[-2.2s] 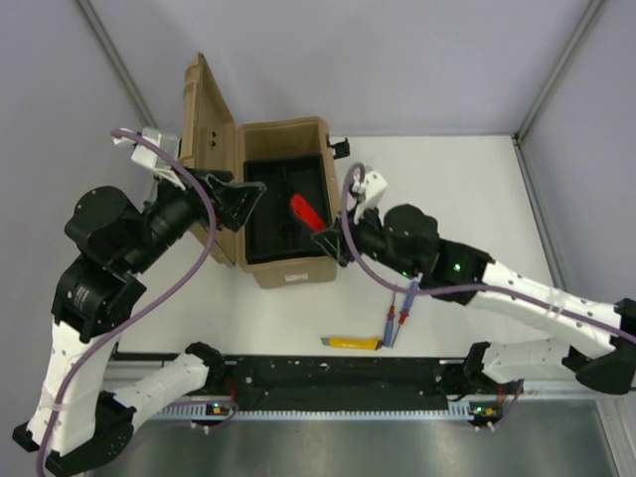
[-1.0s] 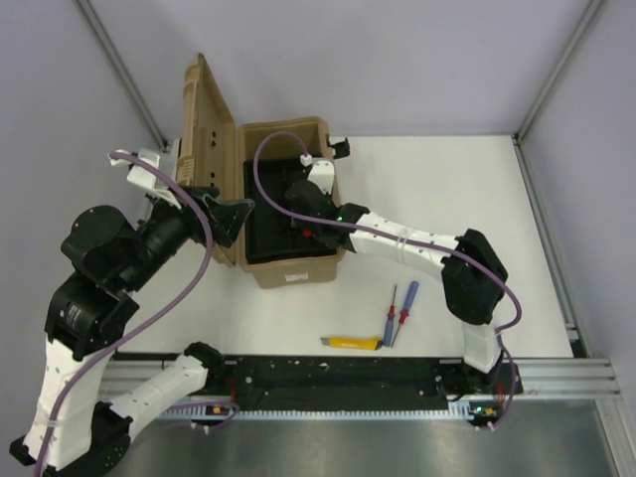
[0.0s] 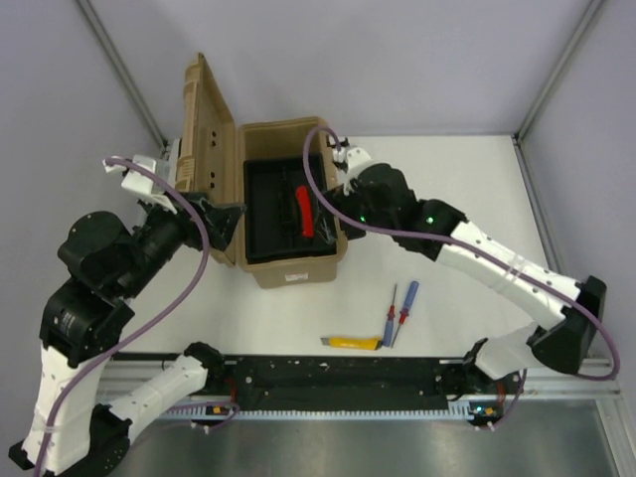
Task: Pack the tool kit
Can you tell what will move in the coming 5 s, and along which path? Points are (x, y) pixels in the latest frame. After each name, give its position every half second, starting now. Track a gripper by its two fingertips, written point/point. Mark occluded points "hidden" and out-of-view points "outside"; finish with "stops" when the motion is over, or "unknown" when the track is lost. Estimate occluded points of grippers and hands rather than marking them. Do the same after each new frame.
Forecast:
yellow box cutter: (353, 343) (353, 343) (353, 343) (353, 337) (347, 319) (324, 252) (307, 204) (308, 205) (315, 209) stops
robot's left gripper: (208, 193)/(243, 203) (196, 200)/(233, 208) (192, 201)/(229, 210) (191, 202)/(229, 211) (169, 202)/(209, 209) (176, 204)/(214, 209) (181, 203)/(219, 209) (179, 203)/(218, 209) (178, 203)/(216, 209) (184, 204)/(222, 212) (221, 200)/(253, 213)
robot's right gripper: (315, 225)/(343, 210) (337, 338)/(353, 308) (346, 348)/(358, 325) (343, 334)/(345, 332) (337, 317)/(338, 315) (320, 204)/(322, 203) (303, 200)/(305, 200) (306, 197)/(308, 196) (305, 195)/(318, 191) (352, 199)/(374, 198) (411, 281)/(431, 285)

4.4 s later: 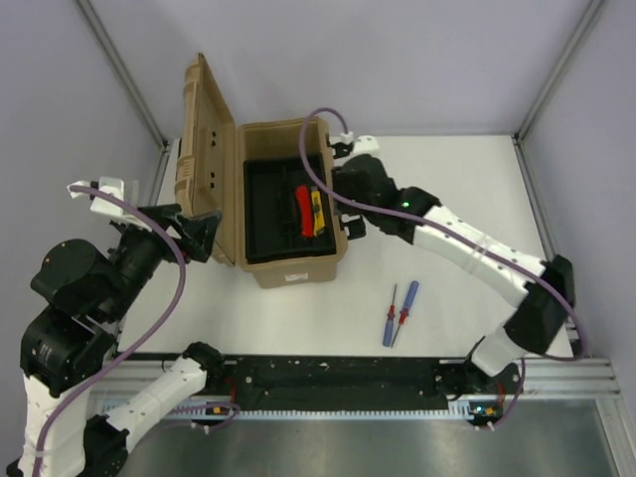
large blue and red screwdriver: (405, 310) (405, 310) (405, 310) (404, 307) (393, 255) (380, 239) (366, 238) (327, 216) (270, 219) stops
robot's left gripper: (181, 204)/(220, 211) (210, 203)/(243, 215) (281, 212)/(305, 223) (303, 233)/(327, 244) (330, 241)/(352, 253) (358, 236)/(371, 245) (370, 240)/(372, 241) (328, 226)/(332, 227) (262, 211)/(268, 211) (261, 208)/(267, 208) (263, 204)/(275, 204)
robot's right gripper: (335, 197)/(354, 194) (407, 271)/(429, 275) (412, 288)/(424, 291) (410, 286)/(413, 287) (396, 213)/(399, 214) (375, 204)/(377, 204) (366, 202)/(368, 202) (385, 216)/(400, 222) (403, 285)/(417, 290) (394, 297)/(408, 302) (390, 295)/(396, 297)

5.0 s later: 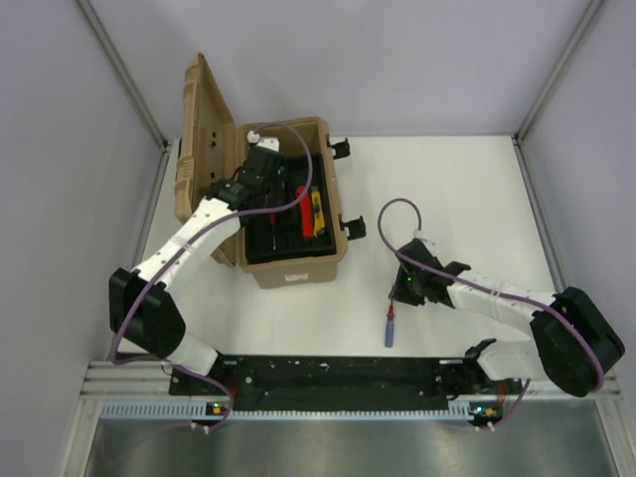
small blue and red screwdriver: (391, 320) (389, 303) (387, 284) (379, 269) (371, 256) (352, 239) (293, 207) (261, 205) (263, 211) stops
robot's left gripper: (263, 202)/(276, 202) (264, 196)/(282, 196) (311, 204)/(329, 212) (359, 258)/(369, 270) (372, 254)/(376, 261) (365, 249)/(366, 250) (281, 200)/(282, 200) (258, 208)/(259, 208) (251, 212)/(261, 211) (252, 182)/(268, 181) (188, 116)/(222, 106)
robot's right gripper: (391, 295)/(396, 297) (399, 297)/(399, 297) (390, 255)/(391, 255) (377, 232)/(377, 232) (374, 224)/(375, 224) (366, 221)/(383, 222) (375, 229)/(398, 234) (375, 235)/(401, 240) (376, 234)/(402, 240) (377, 235)/(402, 242) (375, 242)/(401, 250)

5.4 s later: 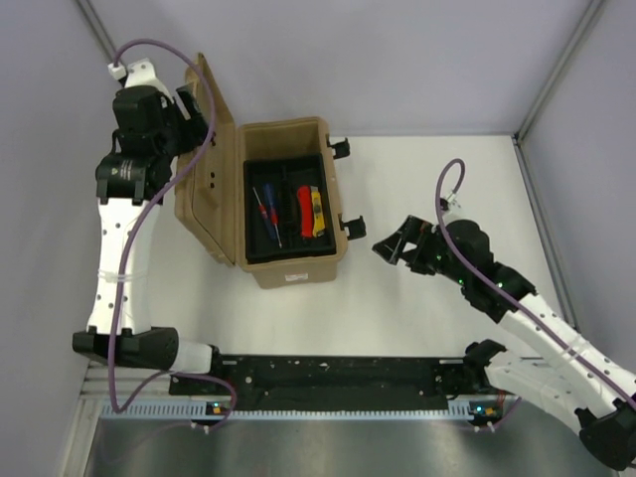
tan toolbox with hinged lid: (264, 189) (273, 189) (284, 192) (290, 198) stops
robot's left gripper: (172, 135)/(205, 123) (199, 128)/(219, 124) (250, 125)/(272, 124) (298, 166)/(320, 171) (298, 213)/(323, 226) (304, 216)/(326, 226) (312, 217)/(333, 222) (312, 216)/(334, 222) (312, 215)/(338, 223) (308, 217)/(336, 224) (281, 232)/(311, 239)
robot's right gripper: (375, 245)/(402, 253) (371, 250)/(398, 259) (368, 250)/(395, 259) (390, 242)/(414, 257) (367, 237)/(381, 254) (361, 219)/(366, 235) (357, 217)/(358, 233) (353, 209)/(363, 224) (355, 215)/(375, 228) (379, 217)/(388, 219) (372, 225)/(373, 225)

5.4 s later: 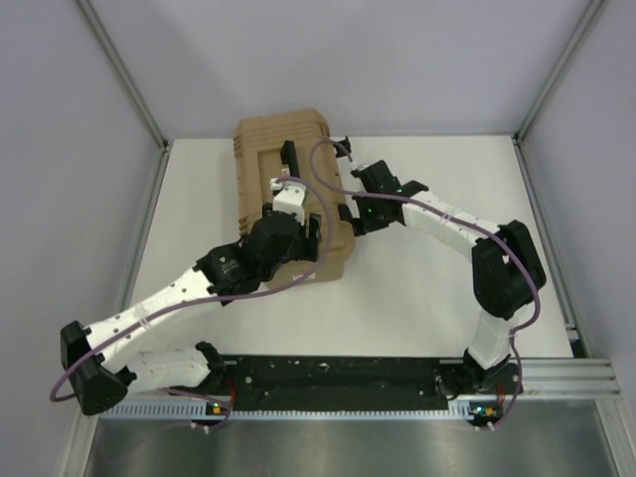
tan toolbox with hinged lid: (292, 197) (291, 197) (290, 199) (291, 200) (290, 202) (286, 205) (281, 208) stops
robot's left gripper: (291, 233)/(318, 239) (315, 231)/(338, 236) (312, 238)/(333, 242) (263, 220)/(298, 219) (247, 217)/(280, 213) (233, 222)/(264, 216) (234, 205)/(268, 199) (224, 188)/(255, 179) stops
robot's right gripper: (363, 229)/(363, 229) (352, 238)/(352, 238) (341, 240)/(341, 240) (356, 212)/(380, 213) (336, 219)/(347, 219) (320, 240)/(332, 240) (369, 208)/(382, 219) (351, 182)/(356, 195) (344, 167)/(346, 175) (347, 178)/(349, 185) (340, 160)/(340, 169)

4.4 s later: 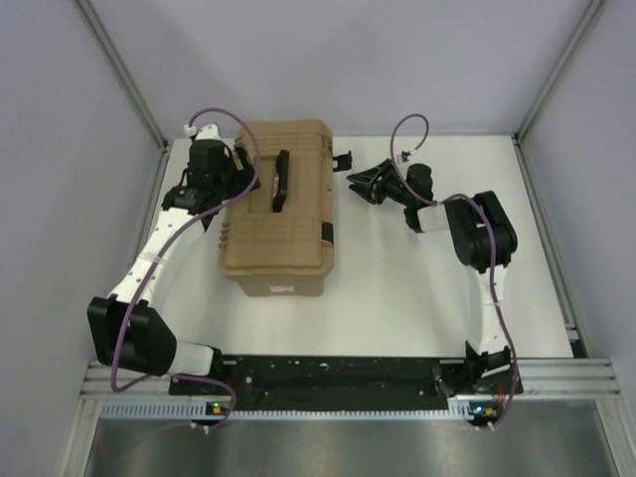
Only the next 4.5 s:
robot's left gripper: (224, 186)/(254, 176) (225, 186)/(254, 176) (225, 186)/(254, 176) (226, 186)/(255, 176) (228, 186)/(256, 177) (228, 187)/(257, 178) (231, 190)/(259, 181) (234, 189)/(262, 181) (235, 188)/(263, 180) (241, 187)/(264, 182)
robot's right gripper: (347, 177)/(349, 185) (342, 163)/(343, 171) (339, 159)/(339, 167) (335, 155)/(338, 166) (333, 157)/(346, 168) (336, 159)/(348, 167) (359, 178)/(364, 180) (356, 154)/(356, 154) (348, 162)/(348, 162) (341, 159)/(341, 159)

